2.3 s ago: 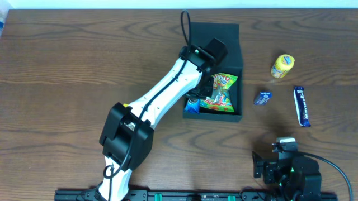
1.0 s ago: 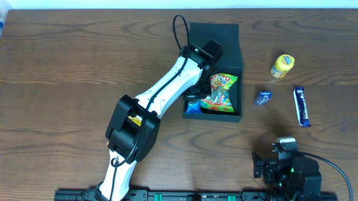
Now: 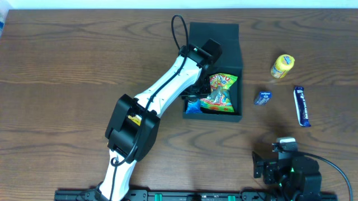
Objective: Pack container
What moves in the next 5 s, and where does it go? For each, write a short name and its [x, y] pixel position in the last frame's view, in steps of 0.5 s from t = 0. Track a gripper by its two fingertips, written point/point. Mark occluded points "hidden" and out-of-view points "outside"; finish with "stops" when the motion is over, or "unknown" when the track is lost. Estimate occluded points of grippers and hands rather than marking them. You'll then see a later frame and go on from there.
left gripper: [187, 92]/[202, 93] [187, 91]/[202, 93] [184, 91]/[202, 93] [169, 106]/[190, 110] [143, 128]/[166, 132] [126, 130]/[152, 133] [123, 124]/[150, 126] [123, 125]/[149, 127] [124, 126]/[150, 128] [127, 126]/[147, 128] [129, 127]/[144, 128]

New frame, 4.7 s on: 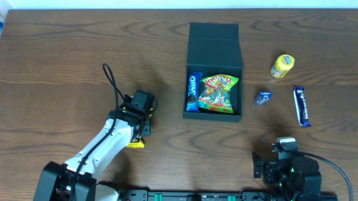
yellow candy bag: [134, 126] [134, 127] [135, 128] [141, 123] [165, 112] [188, 100] [203, 94] [204, 95] [202, 91] [205, 92] [206, 93]
left gripper: [128, 126]/[145, 128] [130, 127]/[143, 128] [132, 127]/[142, 128] [137, 122]/[147, 124] [160, 110]/[171, 112] [184, 98]/[194, 99] [198, 91]/[209, 93] [199, 92]/[210, 94] [196, 88]/[206, 89] [197, 88]/[208, 89] [199, 90]/[210, 92]

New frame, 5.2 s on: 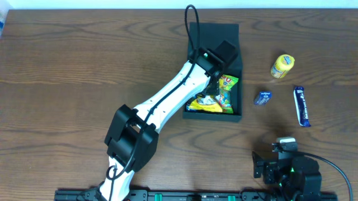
left gripper: [200, 90]/[211, 93] [197, 92]/[213, 94] [192, 91]/[216, 97] [162, 108]/[192, 112] [132, 124]/[168, 127] [106, 135]/[145, 136] [97, 139]/[138, 139] stops
right gripper: [254, 153]/[295, 154] [254, 153]/[295, 154] [254, 153]/[295, 154] [254, 153]/[295, 154] [254, 153]/[295, 154] [254, 153]/[295, 154] [254, 153]/[295, 154] [254, 153]/[295, 154] [255, 145]/[296, 146] [256, 131]/[297, 132] [257, 118]/[298, 119]

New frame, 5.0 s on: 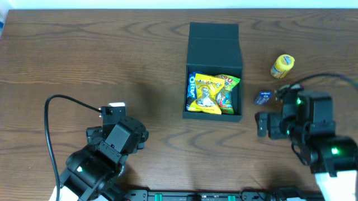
right gripper: [257, 118]/[298, 119] [268, 100]/[306, 103] [273, 86]/[306, 90] [272, 72]/[302, 76] [270, 68]/[298, 72] [270, 66]/[295, 70] [272, 66]/[292, 70] [273, 66]/[290, 70] [274, 66]/[289, 70] [273, 67]/[289, 71] [269, 67]/[285, 71]

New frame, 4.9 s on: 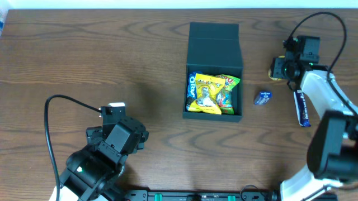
yellow Mentos bottle: [279, 68] [268, 69] [249, 86] [232, 102] [235, 100] [234, 101] [233, 102] [231, 102] stops
right gripper: [271, 68]/[286, 71] [261, 67]/[277, 71] [242, 82]/[260, 86] [225, 95]/[243, 100] [227, 93]/[245, 97] [226, 96]/[245, 99] [225, 96]/[245, 100] [224, 95]/[246, 99] [231, 85]/[259, 88] [245, 74]/[278, 76] [264, 85]/[294, 90]

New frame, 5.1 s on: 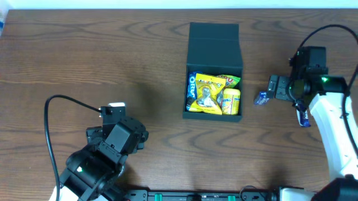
right gripper: [268, 87]/[298, 93] [260, 102]/[288, 91] [258, 105]/[277, 90] [257, 104]/[274, 90] [257, 104]/[272, 92] [258, 103]/[271, 93] [258, 103]/[269, 94] stops

